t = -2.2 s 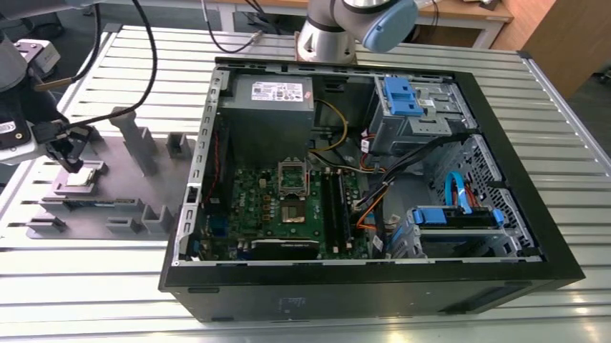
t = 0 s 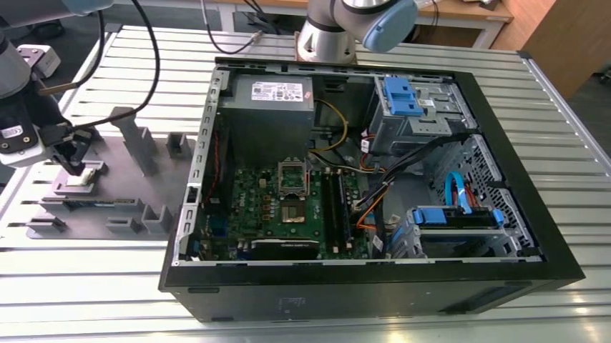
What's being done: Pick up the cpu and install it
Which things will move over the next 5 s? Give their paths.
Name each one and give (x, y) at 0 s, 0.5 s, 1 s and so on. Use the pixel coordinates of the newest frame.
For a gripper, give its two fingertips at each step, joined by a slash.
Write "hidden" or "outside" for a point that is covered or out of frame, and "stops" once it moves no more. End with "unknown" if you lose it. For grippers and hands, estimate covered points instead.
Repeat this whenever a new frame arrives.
gripper: (90, 185)/(90, 185) (91, 185)/(91, 185) (91, 185)/(91, 185) (90, 186)/(90, 186) (90, 186)/(90, 186) (92, 186)/(88, 186) (99, 185)/(80, 185) (104, 185)/(74, 185) stops

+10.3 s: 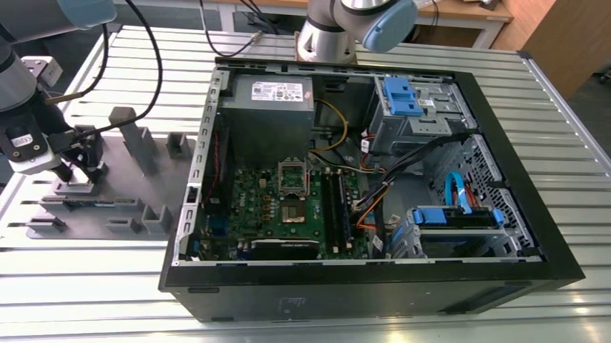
silver CPU chip: (80, 177) (80, 177) (79, 176) (77, 174) (76, 172) (74, 170) (72, 168) (71, 167) (71, 166) stops
gripper: (105, 190)/(83, 191) (105, 190)/(83, 191) (104, 189)/(82, 190) (103, 188)/(80, 189) (101, 186)/(79, 186) (100, 184)/(77, 185) (99, 182)/(76, 183) stops

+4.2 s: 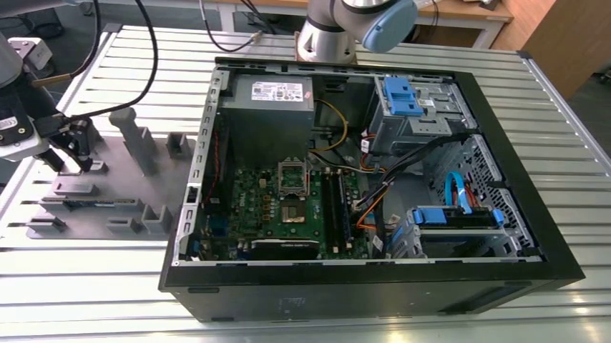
silver CPU chip: (71, 166) (69, 164) (67, 162) (66, 161) (65, 160) (64, 159) (62, 157) (57, 151) (51, 144) (44, 136) (32, 122)
gripper: (98, 180)/(75, 181) (97, 180)/(74, 181) (95, 177)/(72, 178) (93, 175)/(69, 176) (92, 174)/(69, 175) (92, 174)/(68, 175) (90, 172)/(66, 173) (86, 166)/(62, 167) (82, 161)/(57, 162) (77, 154)/(51, 155) (71, 147)/(45, 148)

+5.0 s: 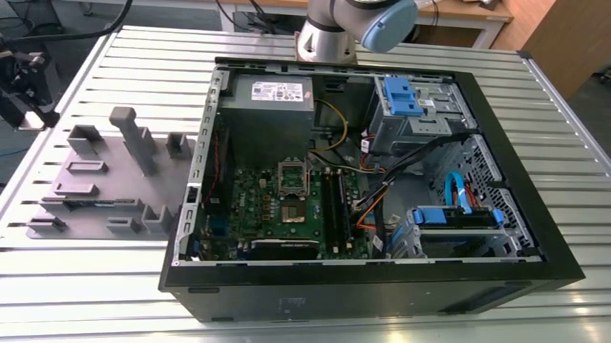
silver CPU chip: (32, 122) (28, 117) (25, 114) (23, 112) (25, 112) (27, 112) (29, 112) (33, 111) (38, 111) (36, 108) (32, 103)
gripper: (71, 147)/(45, 148) (62, 135)/(34, 136) (59, 132)/(31, 133) (58, 130)/(30, 131) (58, 130)/(29, 131) (58, 130)/(30, 131) (61, 130)/(33, 131) (68, 130)/(40, 131) (71, 130)/(43, 131) (69, 126)/(41, 127) (64, 120)/(36, 121)

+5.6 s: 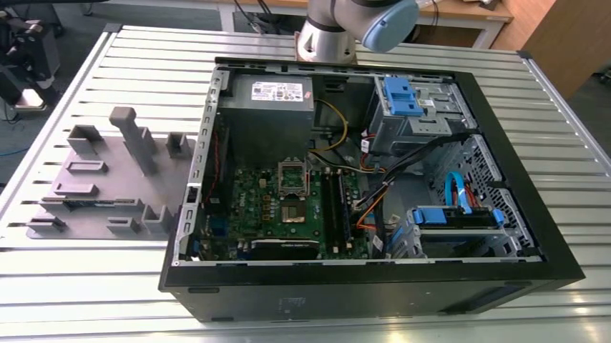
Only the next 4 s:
silver CPU chip: (31, 100) (36, 100) (41, 100) (46, 100) (52, 100) (59, 100) (66, 100) (73, 101) (79, 101)
gripper: (64, 118)/(35, 119) (67, 118)/(38, 119) (72, 118)/(43, 119) (78, 118)/(49, 119) (84, 118)/(54, 119) (89, 118)/(60, 119) (95, 118)/(66, 119) (101, 118)/(73, 119) (107, 118)/(79, 119)

